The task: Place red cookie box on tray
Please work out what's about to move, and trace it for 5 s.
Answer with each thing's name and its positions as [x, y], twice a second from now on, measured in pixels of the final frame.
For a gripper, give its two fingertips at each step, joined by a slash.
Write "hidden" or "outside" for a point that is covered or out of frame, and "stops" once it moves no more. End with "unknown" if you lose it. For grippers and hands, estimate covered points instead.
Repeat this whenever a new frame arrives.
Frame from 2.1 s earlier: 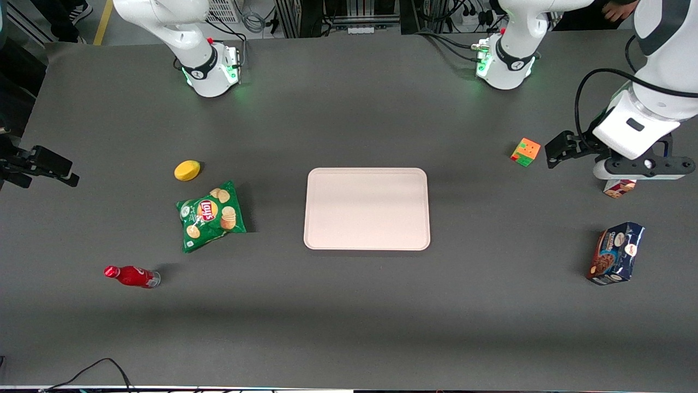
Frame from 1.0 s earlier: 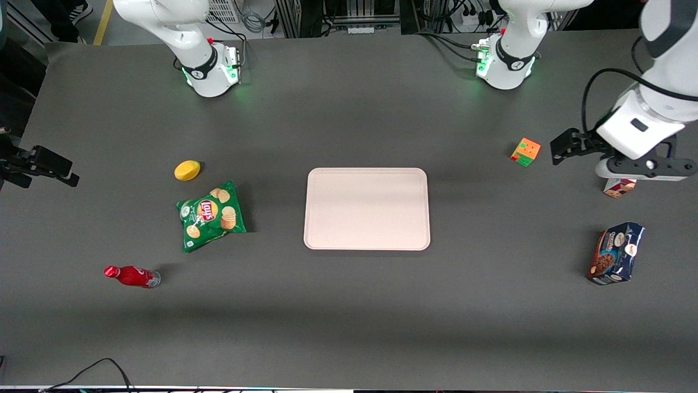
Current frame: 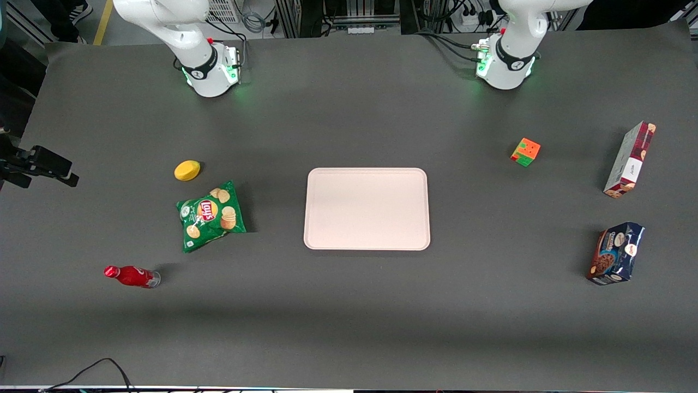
red cookie box: [630, 159] [630, 159] [630, 159] [630, 159] [630, 159] [630, 159] [630, 160] [628, 160] [639, 163] [681, 173] [674, 178]
gripper: outside [691, 131]/outside [663, 137]/[697, 155] [645, 135]/[677, 149] [638, 140]/[670, 153] [627, 140]/[658, 151] [622, 142]/[652, 152] [619, 145]/[645, 155] [624, 151]/[633, 154] [675, 163]/[685, 168] outside

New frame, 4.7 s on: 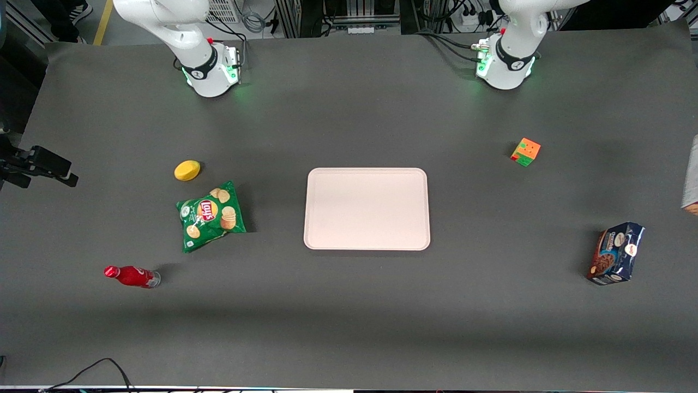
red cookie box: [696, 176] [663, 179] [630, 182] [595, 185] [504, 181] [438, 181] [412, 186] [403, 195] [401, 199] [401, 202] [401, 205]
gripper: outside outside [680, 164]/[691, 168] [583, 174]/[594, 175] [494, 169]/[504, 169] [417, 165]/[426, 164] [398, 171]/[407, 170] [394, 184]/[402, 184] [396, 193]/[404, 193] [396, 196]/[404, 196] [390, 198]/[412, 198]

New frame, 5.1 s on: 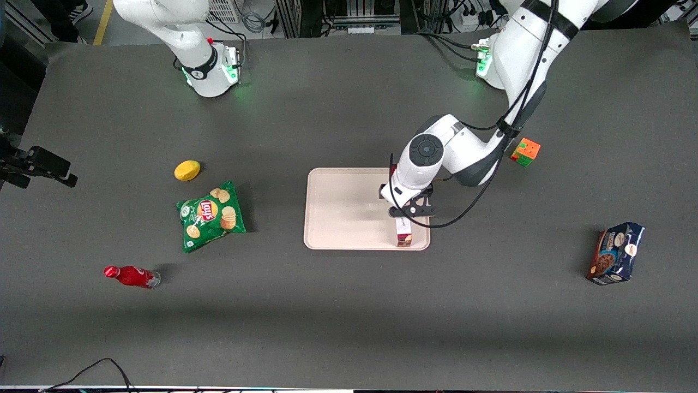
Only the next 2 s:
gripper: [389, 199]/[414, 198] [390, 201]/[419, 199] [420, 188]/[457, 187] [516, 168]/[562, 169] [596, 172]/[642, 172]

